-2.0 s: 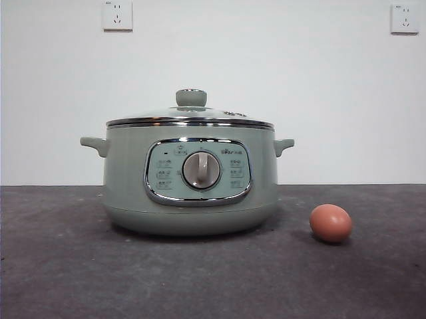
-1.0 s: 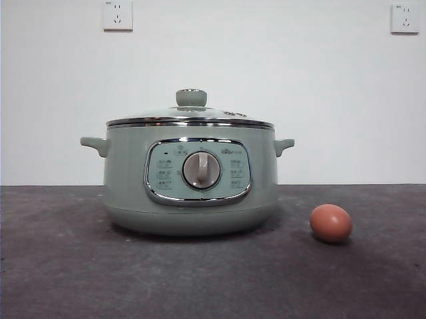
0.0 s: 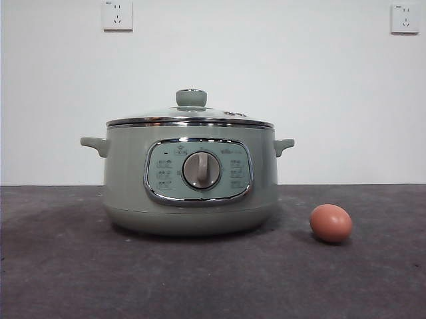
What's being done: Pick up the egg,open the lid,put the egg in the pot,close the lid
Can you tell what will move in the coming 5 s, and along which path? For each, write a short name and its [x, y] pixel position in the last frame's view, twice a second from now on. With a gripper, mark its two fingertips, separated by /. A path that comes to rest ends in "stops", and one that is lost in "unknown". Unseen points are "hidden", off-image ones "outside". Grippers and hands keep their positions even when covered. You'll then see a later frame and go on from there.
glass pot lid with knob: [190, 112] [190, 112] [190, 112] [190, 112] [190, 112] [190, 112] [190, 112] [189, 109] [150, 29] hidden hidden
left gripper: outside outside outside outside [161, 66]/[201, 47] [173, 102]/[213, 91] [179, 106]/[207, 101] [178, 103]/[205, 99] outside outside outside
right gripper: outside outside outside outside outside outside outside outside outside [318, 119]/[377, 142] [312, 194]/[373, 209]

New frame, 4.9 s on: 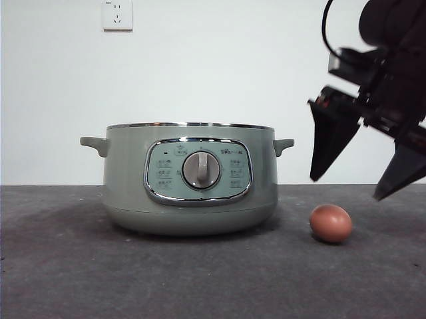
glass pot lid with knob: hidden hidden hidden hidden hidden hidden hidden hidden [118, 0] [171, 64] [190, 106]
brown egg: [331, 223] [331, 223] [340, 217] [315, 70] [208, 74] hidden hidden hidden hidden hidden hidden
left gripper: outside outside outside outside outside outside outside outside outside [164, 46]/[194, 45] [181, 97]/[208, 94]
right gripper: [313, 180]/[376, 199] [308, 227]/[364, 233] [318, 222]/[357, 224] [295, 72]/[332, 76] [191, 79]/[220, 87] [185, 134]/[218, 141] [178, 153]/[217, 159] [195, 25]/[240, 42] outside outside outside

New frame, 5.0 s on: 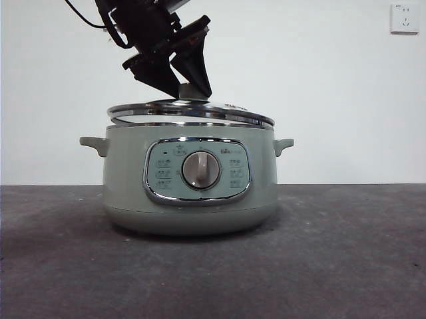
left gripper: [182, 99]/[209, 96] [181, 101]/[208, 98] [179, 105]/[207, 102] [177, 107]/[208, 101] [146, 32]/[179, 17] outside outside outside outside outside outside

